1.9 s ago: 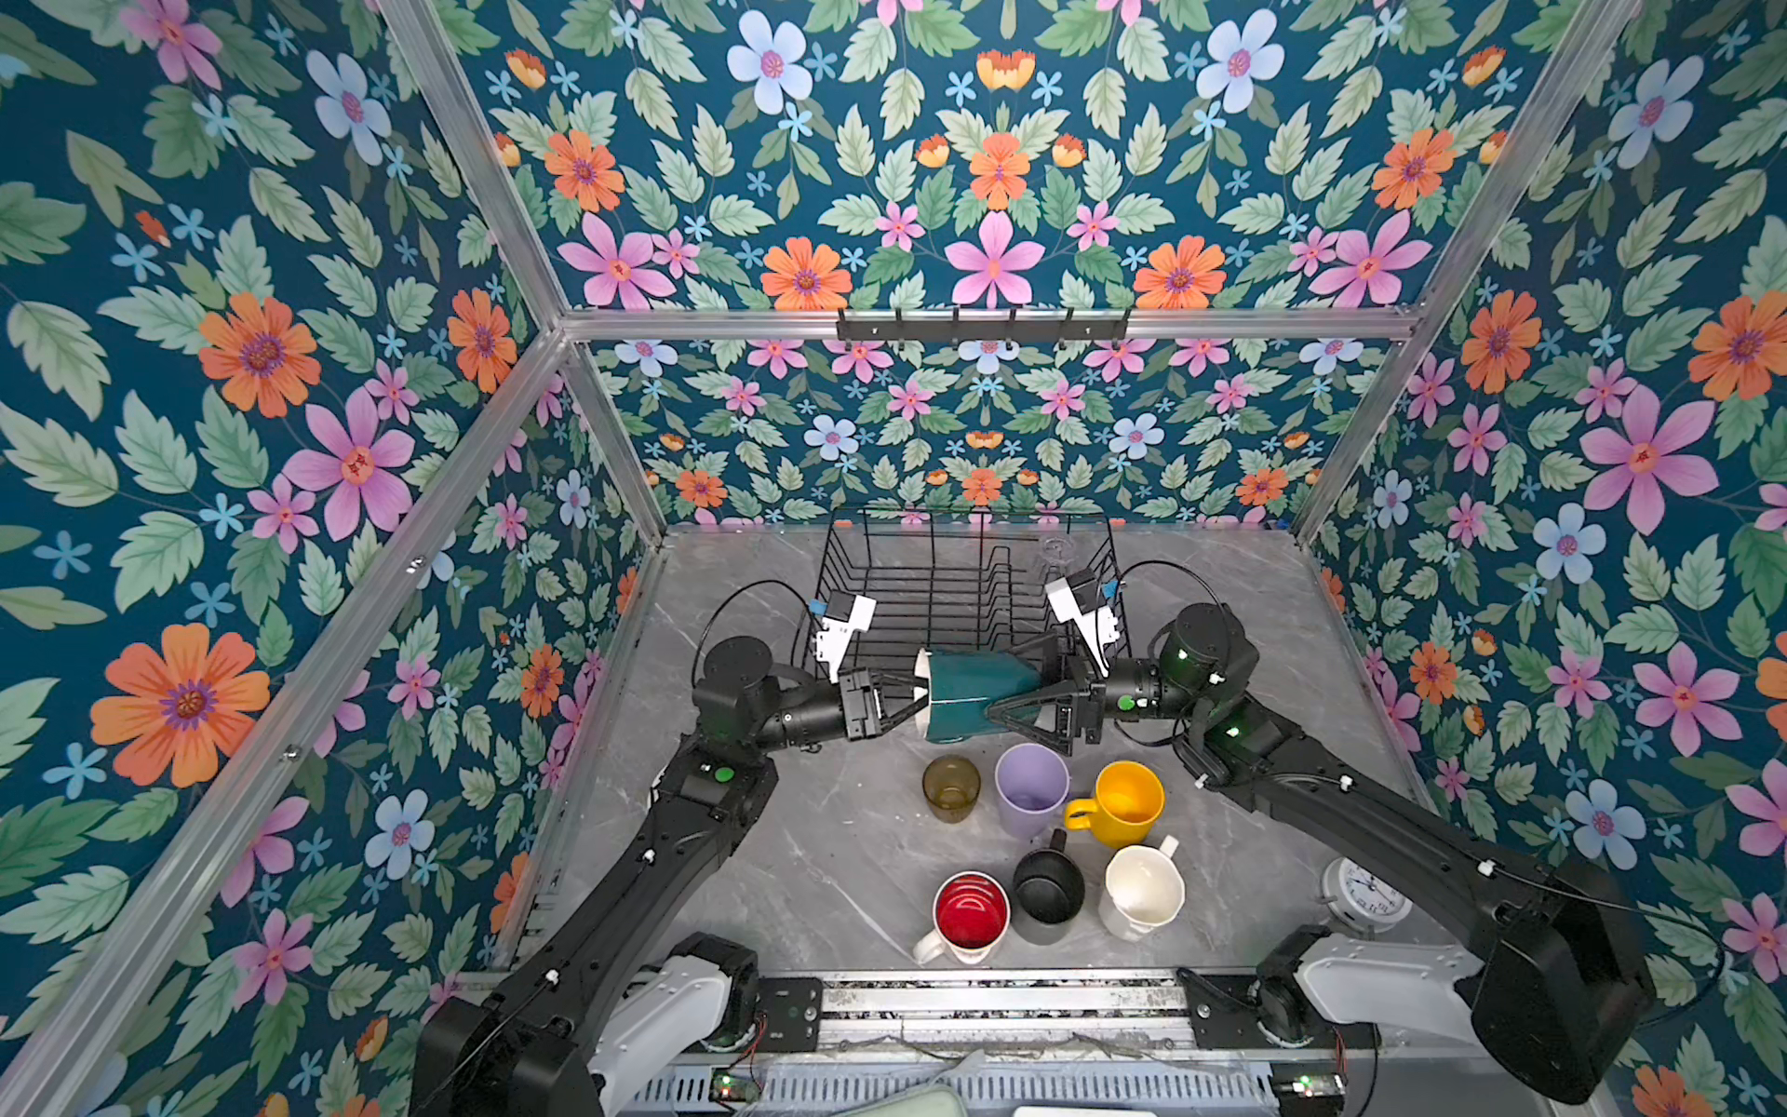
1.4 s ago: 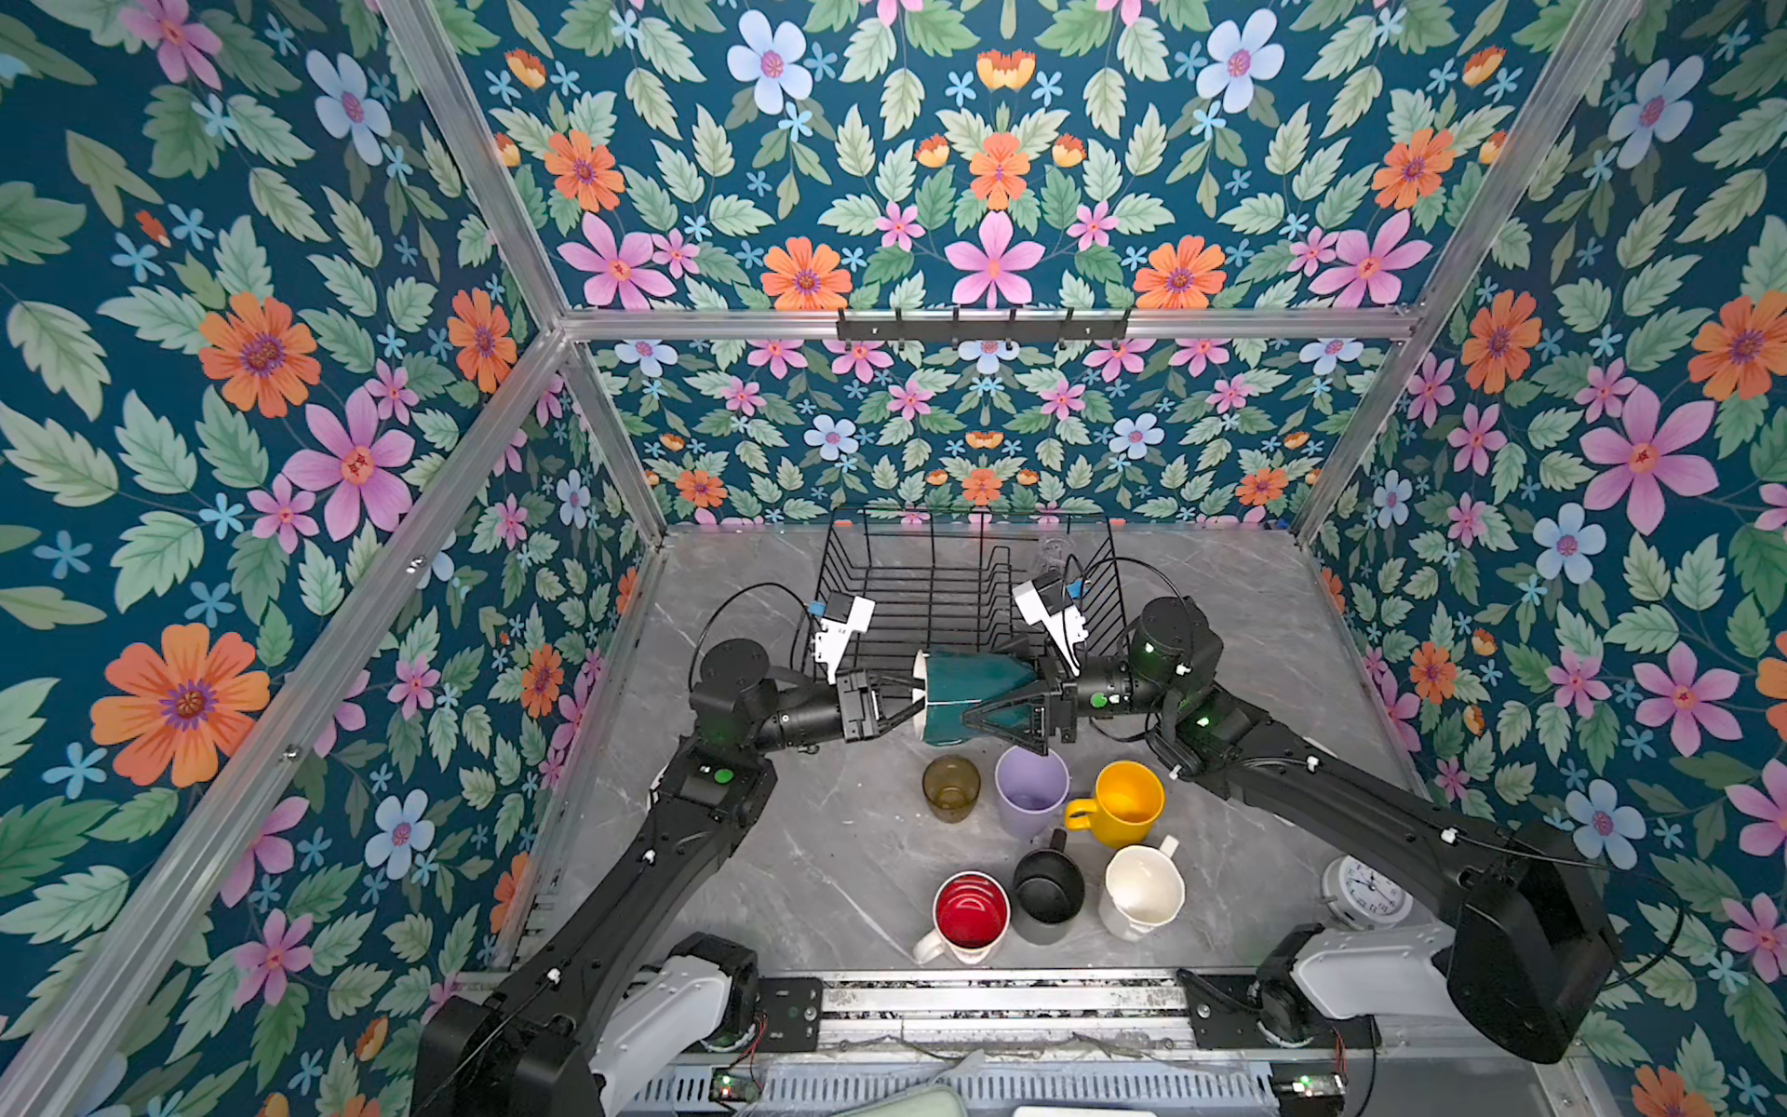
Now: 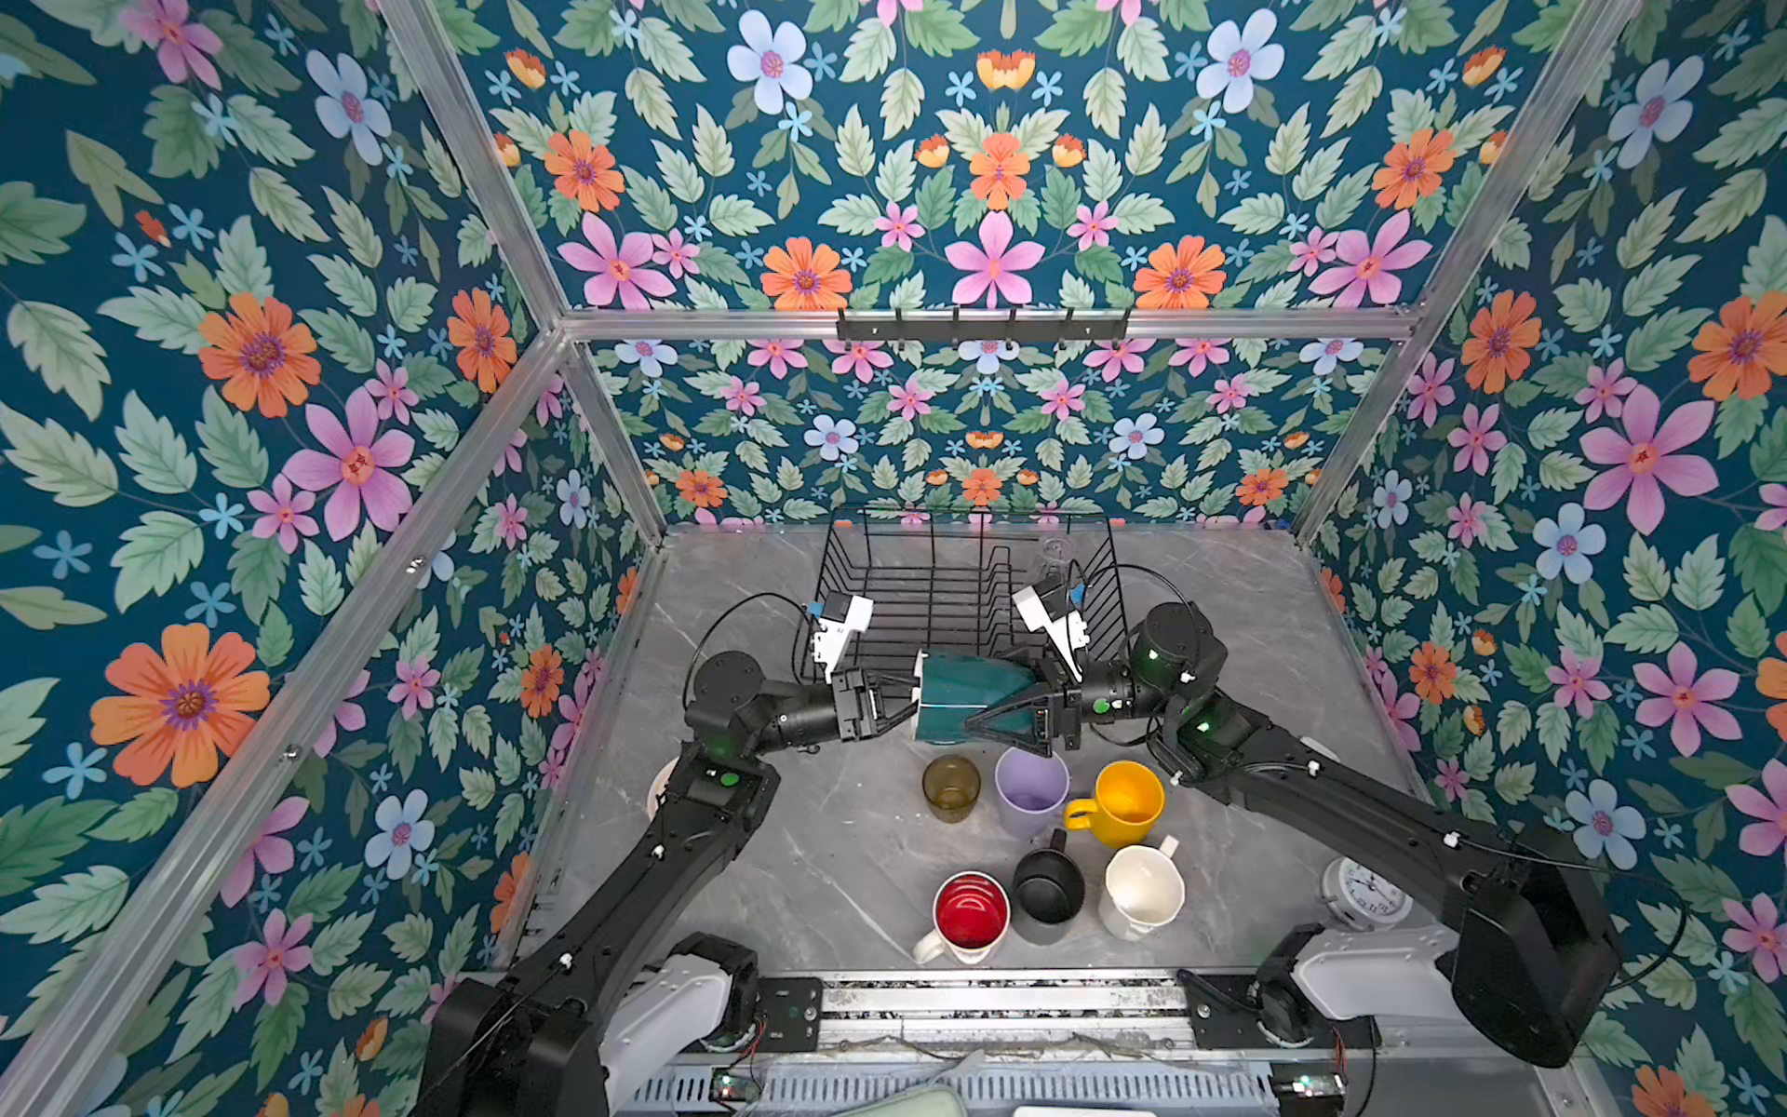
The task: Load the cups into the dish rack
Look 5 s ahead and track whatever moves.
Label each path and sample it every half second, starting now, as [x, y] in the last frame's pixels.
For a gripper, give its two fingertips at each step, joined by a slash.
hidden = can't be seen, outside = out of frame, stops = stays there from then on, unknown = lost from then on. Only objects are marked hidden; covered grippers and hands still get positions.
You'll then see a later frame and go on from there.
dark teal mug: [980, 695] [980, 695] [986, 693] [1014, 672] [1061, 635] [1087, 611] [1079, 595] [1076, 592] [1073, 596] stops
robot's left gripper: [941, 687]/[942, 686] [941, 685]/[942, 685] [942, 685]/[943, 684] [929, 678]/[943, 679] [854, 668]/[901, 662] [759, 691]/[828, 679] [751, 694]/[819, 686] [746, 695]/[813, 685] stops
robot's right gripper: [966, 719]/[959, 684] [967, 717]/[961, 681] [972, 710]/[969, 675] [991, 693]/[995, 658] [1054, 636]/[1092, 621] [1070, 623]/[1124, 611] [1070, 601]/[1123, 590] [1061, 595]/[1112, 584] [1057, 601]/[1105, 588] [1053, 606]/[1099, 591] [1050, 614]/[1095, 600]

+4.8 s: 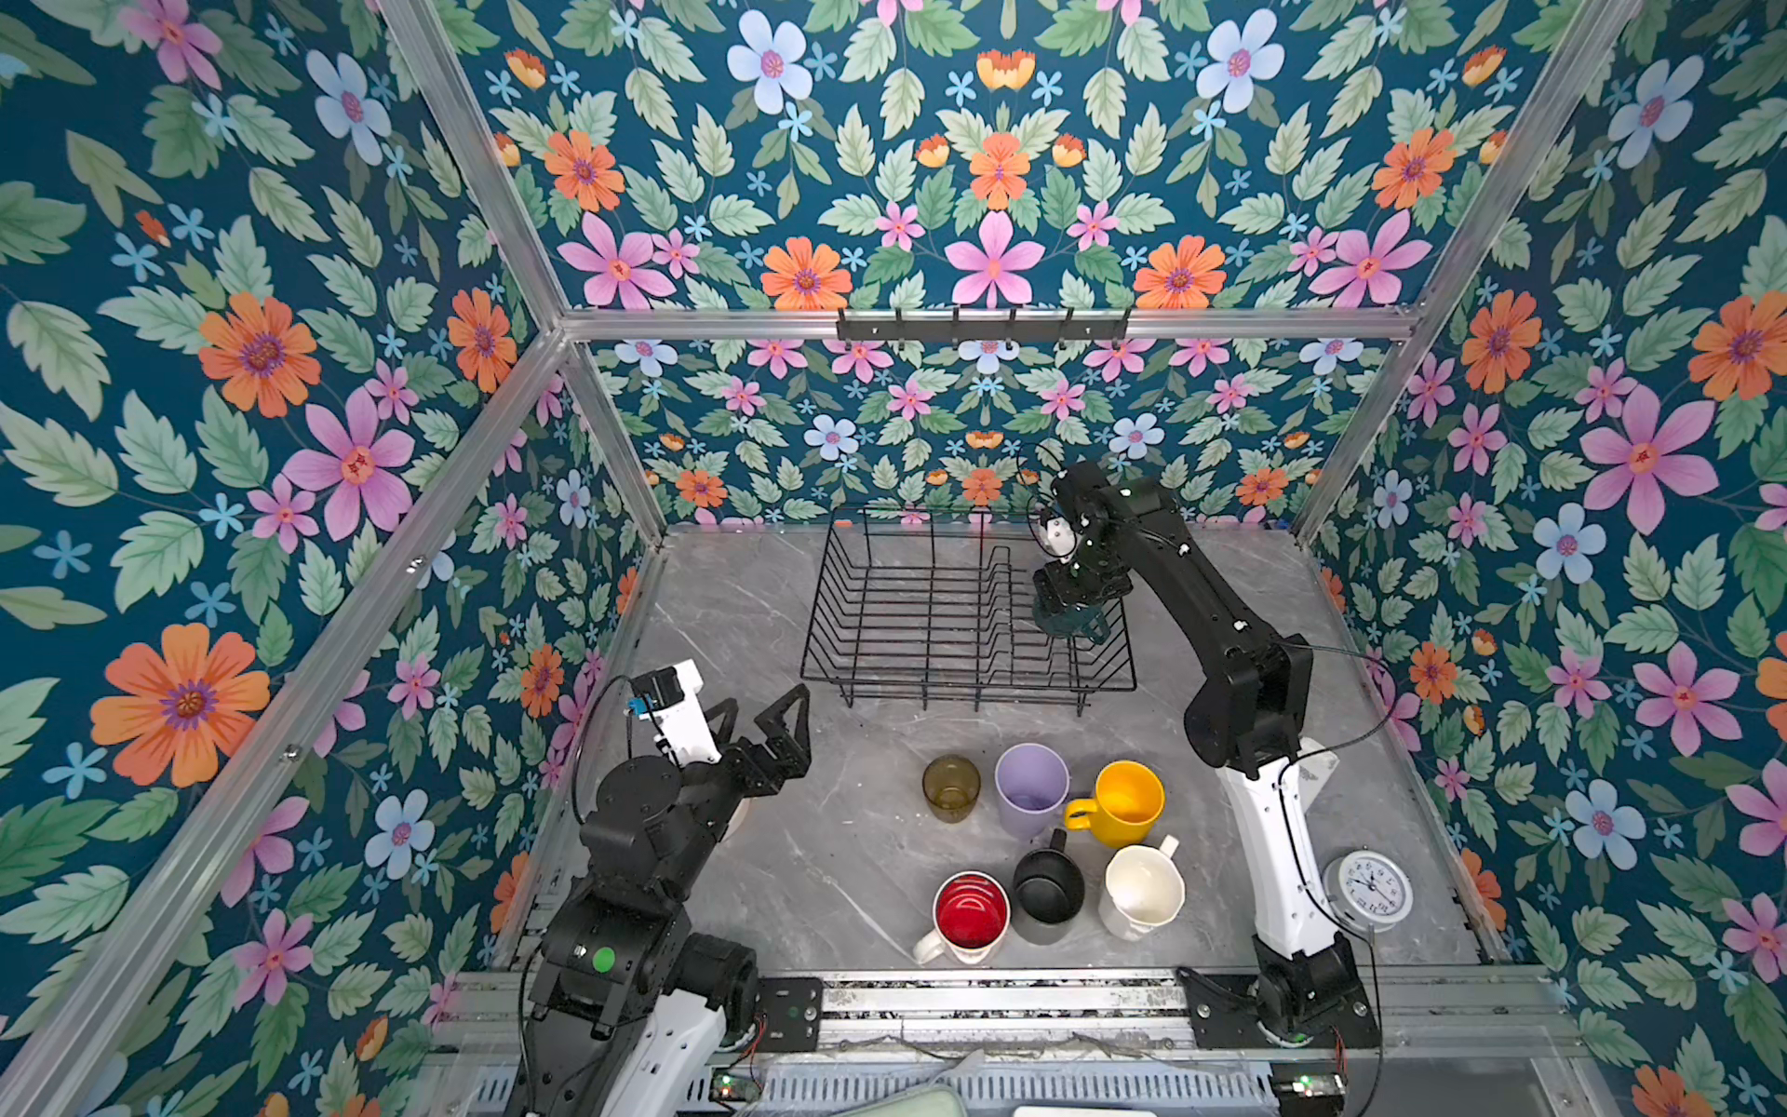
robot's left gripper: [739, 701]/[807, 689] [740, 703]/[807, 691] [738, 705]/[806, 692] [736, 705]/[805, 693] [733, 710]/[802, 695] [735, 712]/[803, 696] [806, 708]/[853, 700] [874, 750]/[918, 748] [890, 773]/[938, 774] [902, 777]/[944, 779] [912, 782]/[947, 784]
robot's right gripper: [1050, 612]/[1095, 597] [1049, 619]/[1094, 604] [1045, 624]/[1089, 610] [1040, 624]/[1088, 609] [1046, 601]/[1100, 586] [1081, 632]/[1142, 624] [1115, 700]/[1176, 696] [1107, 707]/[1166, 705] [1110, 713]/[1169, 710] [1114, 725]/[1174, 722] [1111, 731]/[1175, 726]

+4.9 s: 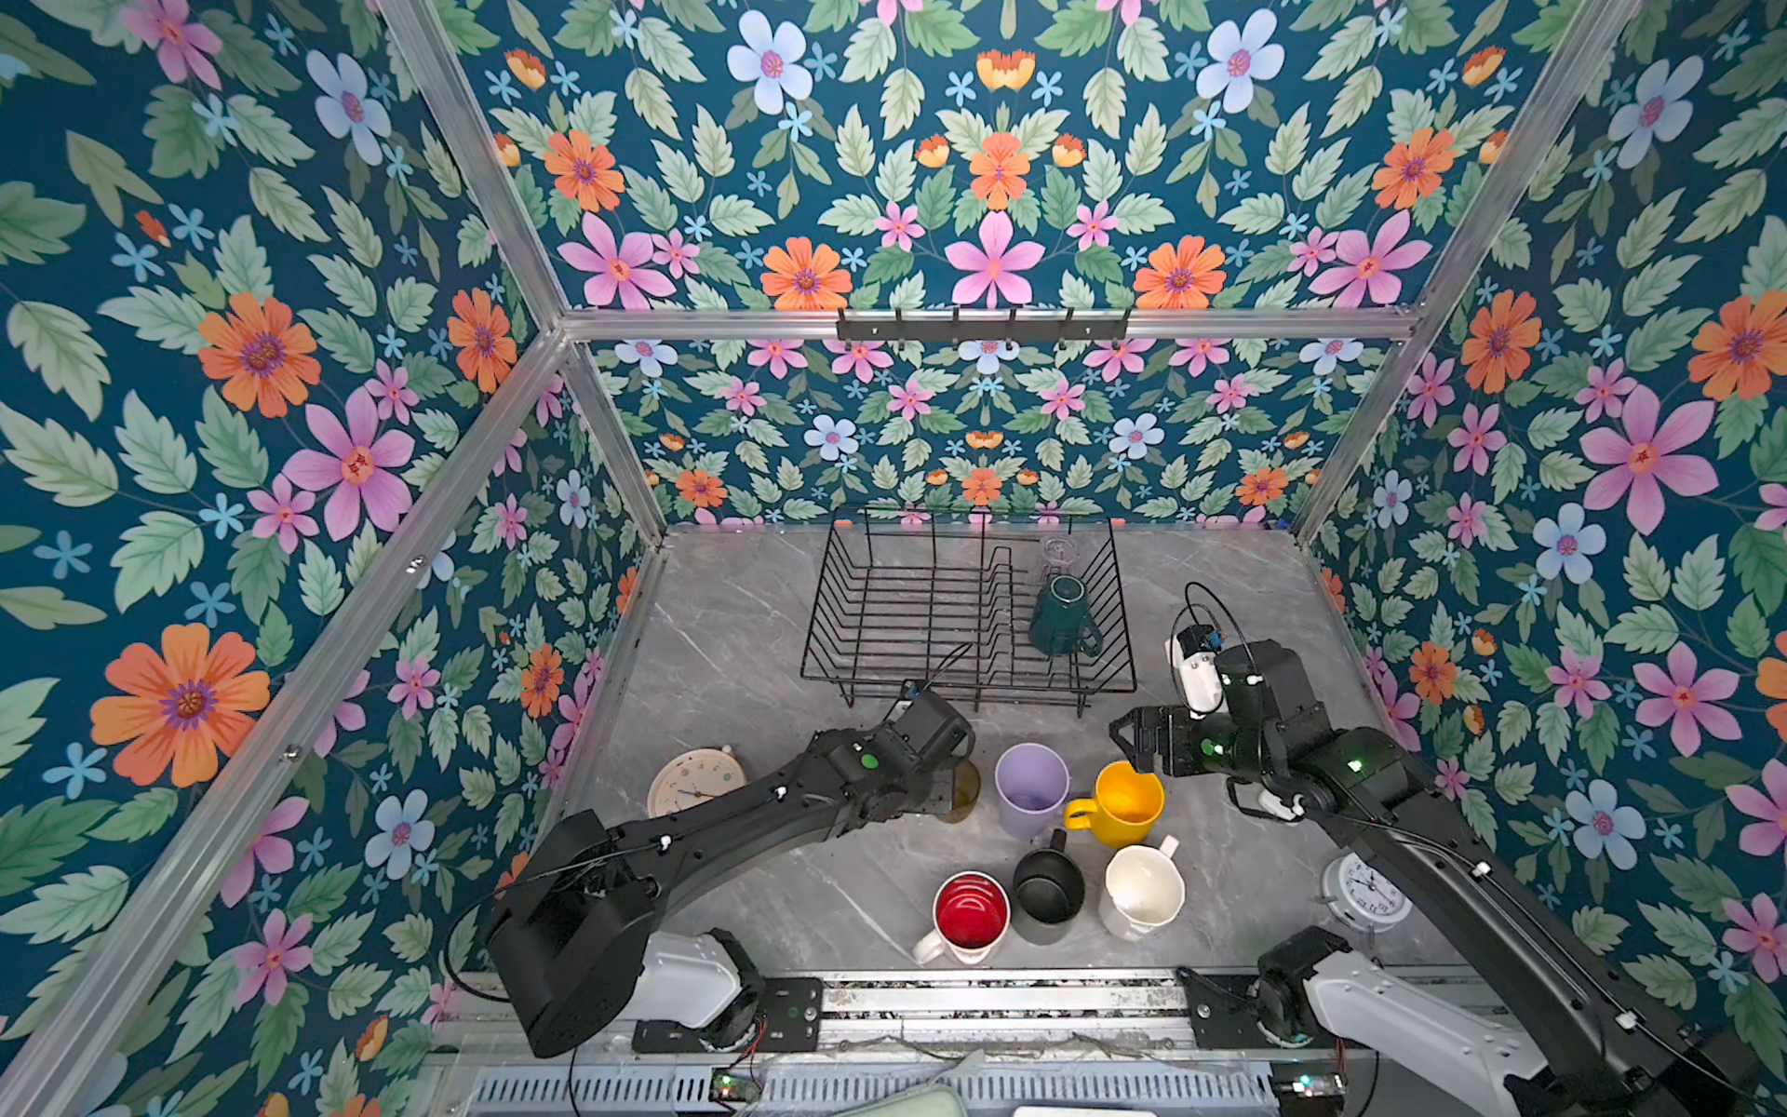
olive glass cup: [952, 787] [952, 787] [955, 790] [950, 766] [944, 741] [948, 725] stops
robot's left gripper: [910, 781]/[948, 783] [919, 785]/[945, 787] [931, 789]/[932, 789] [914, 777]/[918, 777] [890, 730]/[892, 730] [927, 722]/[929, 721] [936, 718]/[937, 718] stops
robot's right gripper: [1111, 731]/[1176, 726] [1113, 732]/[1177, 727] [1114, 734]/[1178, 729] [1112, 733]/[1175, 728] [1085, 714]/[1132, 707] [1054, 712]/[1072, 701] [1021, 718]/[1031, 703] [975, 729]/[985, 713] [949, 736]/[958, 720] stops

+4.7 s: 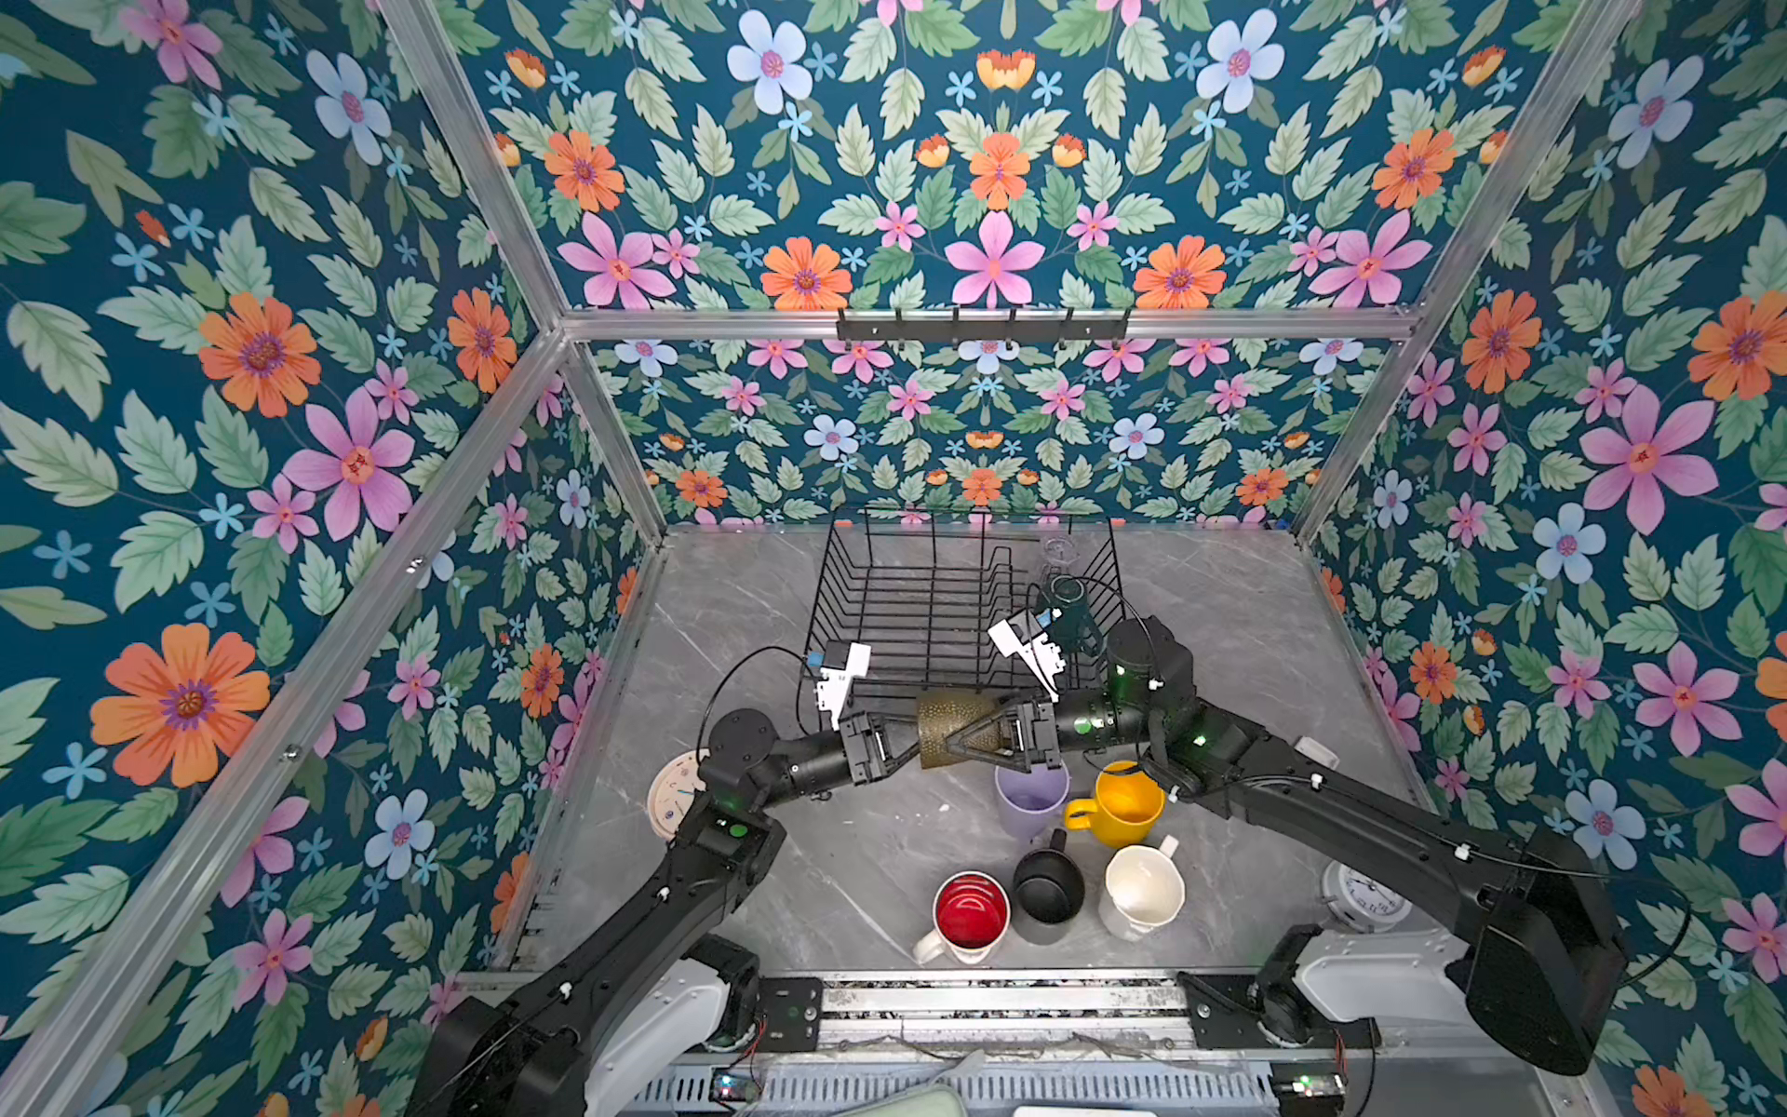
olive glass cup: [961, 726] [958, 726] [970, 700] [994, 661] [1019, 617] [1023, 582] [1016, 560] [1011, 567] stops
robot's left gripper: [942, 722]/[942, 722] [942, 722]/[943, 722] [937, 722]/[944, 718] [862, 694]/[903, 686] [755, 720]/[816, 699] [737, 729]/[801, 706] [719, 746]/[787, 723] stops
robot's right gripper: [949, 739]/[955, 727] [950, 739]/[955, 728] [952, 726]/[961, 715] [995, 666]/[1019, 658] [1009, 633]/[1048, 622] [1011, 593]/[1052, 584] [1001, 569]/[1040, 559] [1004, 576]/[1042, 564] [996, 589]/[1032, 576] stops

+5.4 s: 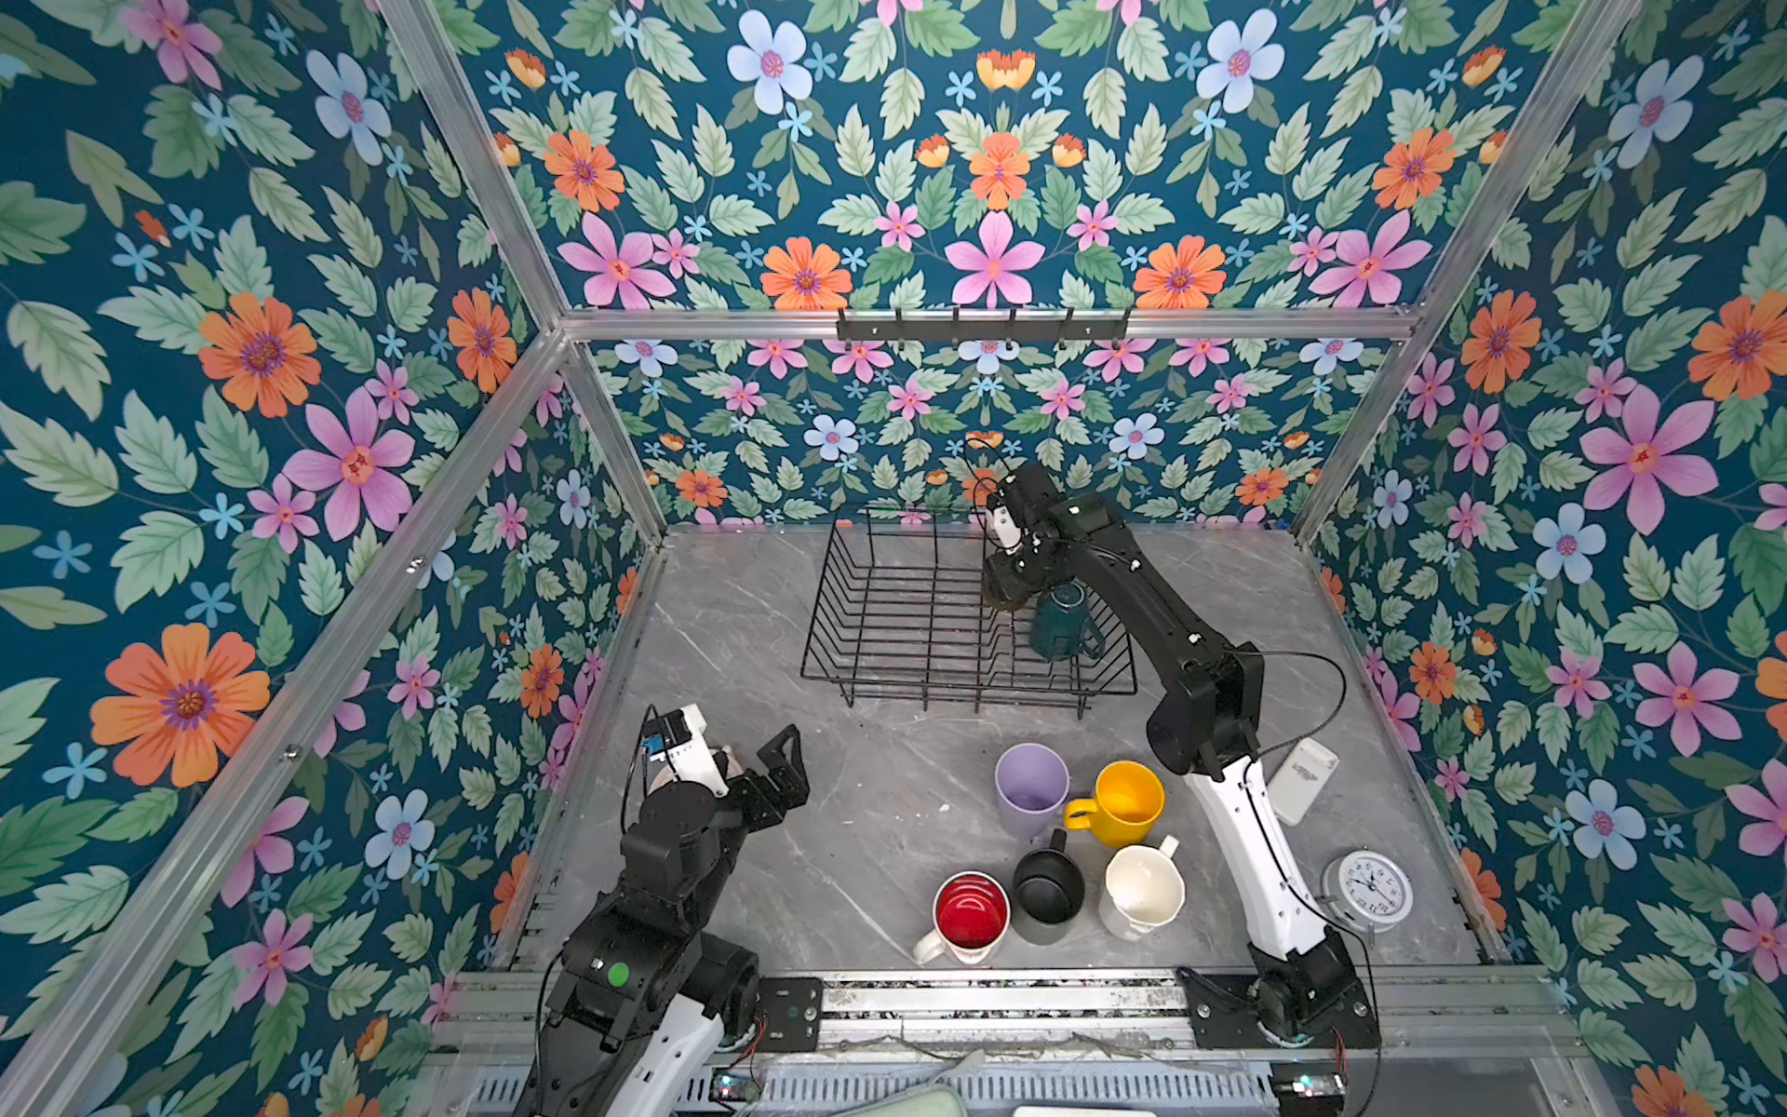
robot's left gripper: [729, 754]/[797, 731] [729, 754]/[797, 731] [730, 755]/[797, 732] [730, 756]/[798, 733] [730, 756]/[798, 733] [730, 755]/[797, 731] [726, 752]/[792, 727] [747, 738]/[811, 714] [827, 711]/[874, 698] [924, 722]/[974, 729] [956, 741]/[1010, 755]
robot's right gripper: [997, 590]/[1033, 576] [997, 587]/[1033, 574] [994, 606]/[1029, 592] [996, 610]/[1030, 596] [988, 615]/[1030, 598] [984, 588]/[1028, 573] [1010, 613]/[1060, 601] [1066, 669]/[1128, 661] [1093, 684]/[1154, 688] [1099, 688]/[1160, 695] [1111, 699]/[1174, 707]

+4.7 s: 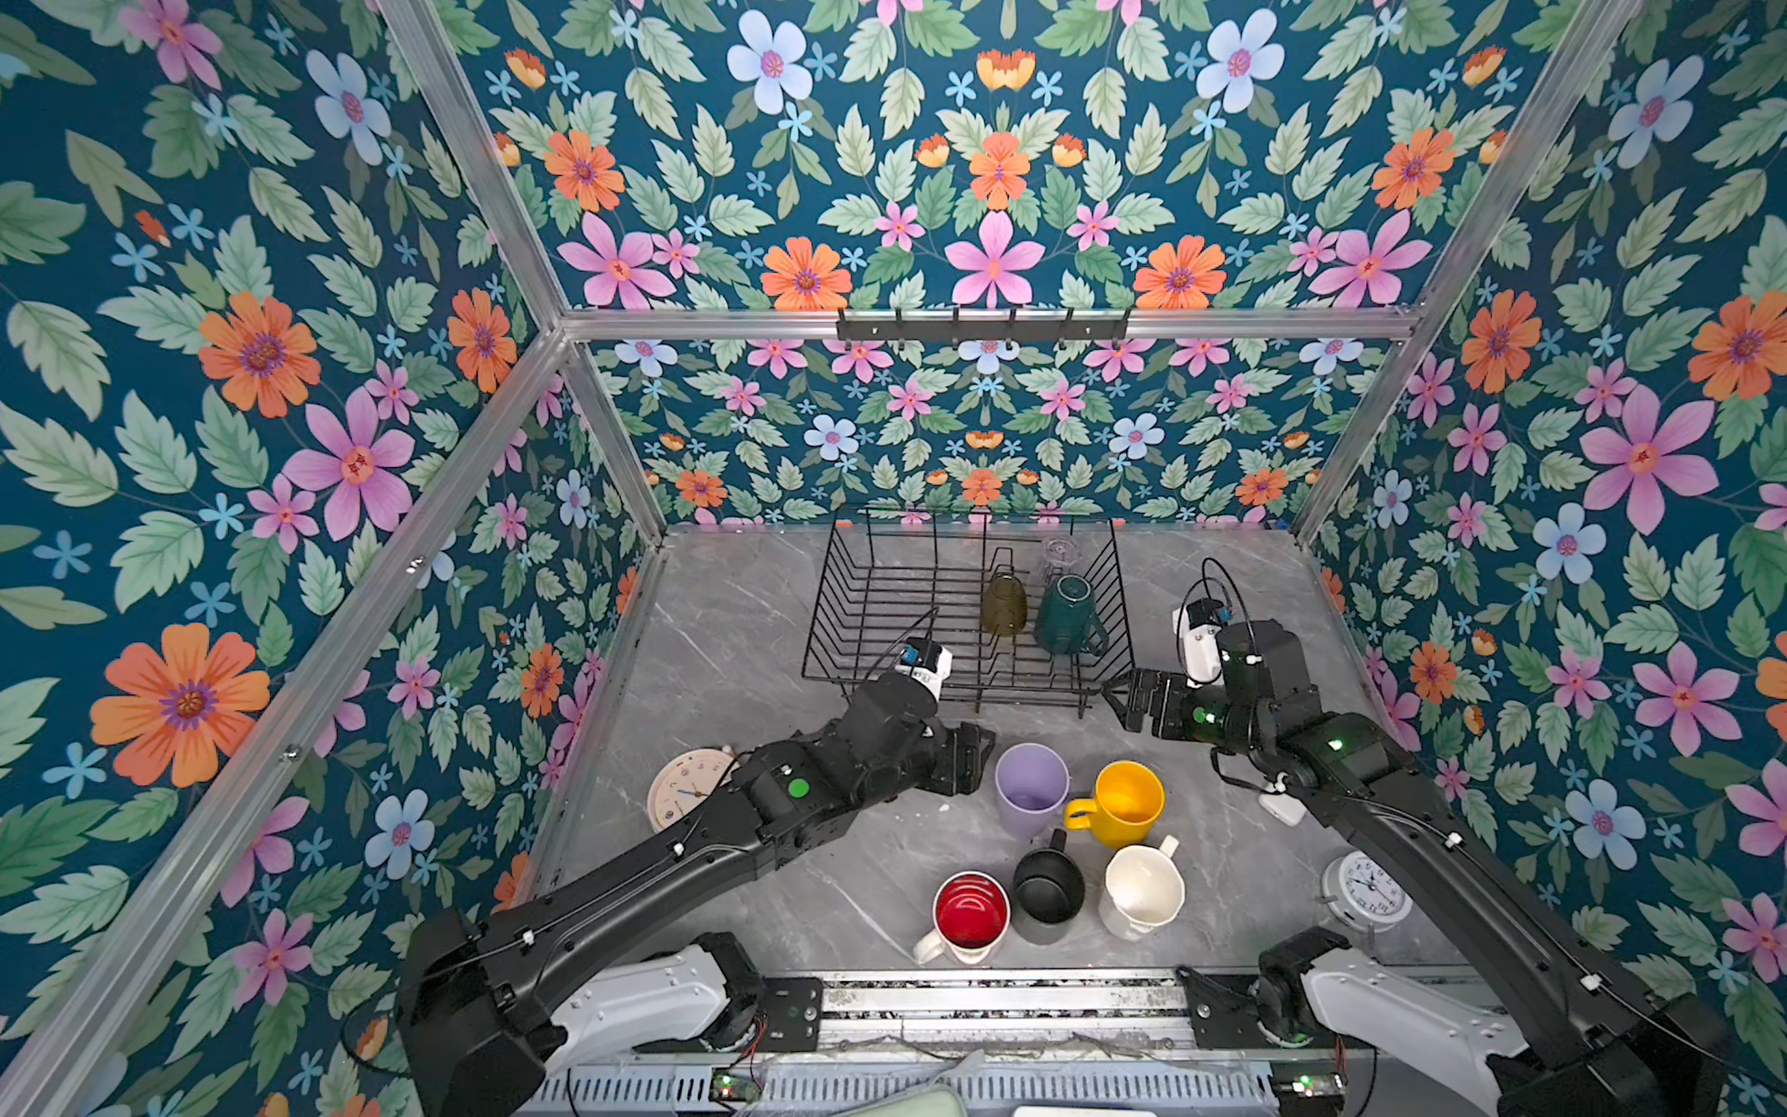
lavender cup: [1030, 785] [1030, 785] [1030, 785] [1028, 789] [1017, 792] [988, 773] [944, 726] [967, 715] stops
robot's left gripper: [940, 729]/[993, 739] [969, 748]/[1021, 763] [976, 764]/[1020, 777] [986, 774]/[1016, 783] [994, 776]/[994, 777] [955, 761]/[959, 761] [903, 719]/[906, 719] [930, 709]/[931, 709] stops
robot's right gripper: [1105, 689]/[1166, 696] [1112, 701]/[1175, 709] [1113, 712]/[1177, 719] [1112, 719]/[1175, 726] [1110, 719]/[1172, 725] [1107, 718]/[1167, 723] [1080, 709]/[1123, 707] [1057, 707]/[1074, 698] [1031, 726]/[1035, 707] [1010, 725]/[1012, 707] [990, 734]/[993, 718]

